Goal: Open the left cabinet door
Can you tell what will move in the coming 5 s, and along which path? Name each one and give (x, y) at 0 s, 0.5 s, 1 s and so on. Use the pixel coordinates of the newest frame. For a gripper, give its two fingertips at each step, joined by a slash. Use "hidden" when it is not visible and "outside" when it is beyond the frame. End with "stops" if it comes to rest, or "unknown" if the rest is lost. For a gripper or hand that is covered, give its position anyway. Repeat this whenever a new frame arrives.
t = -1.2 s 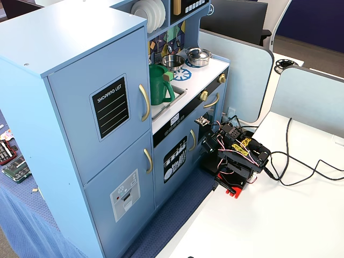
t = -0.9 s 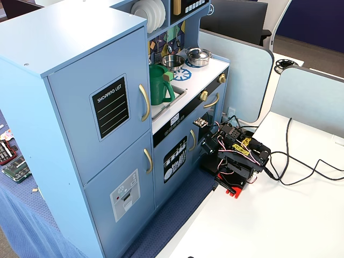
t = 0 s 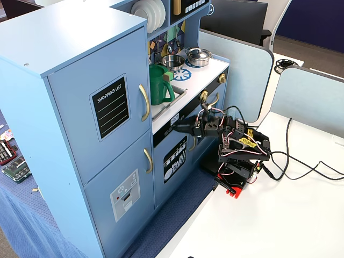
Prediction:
blue cabinet door with shopping list: (108, 105) (108, 105) (108, 105) (112, 107) (117, 110) (119, 111) (119, 111) (119, 111) (124, 116) (126, 120) (126, 120)
black robot gripper: (172, 125)/(173, 129) (163, 109)/(162, 115) (151, 105)/(151, 114) (146, 111)/(147, 121) (151, 118)/(153, 128) (155, 118)/(158, 130) (158, 115)/(160, 126) (162, 111)/(162, 121) (165, 114)/(165, 127) (170, 119)/(171, 132) (179, 121)/(180, 129)

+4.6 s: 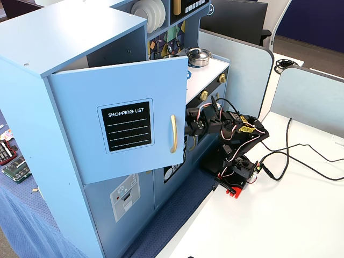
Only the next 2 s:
black robot gripper: (170, 119)/(171, 132) (182, 121)/(183, 127) (195, 143)/(197, 147) (201, 153)/(202, 155) (201, 153)/(202, 156)

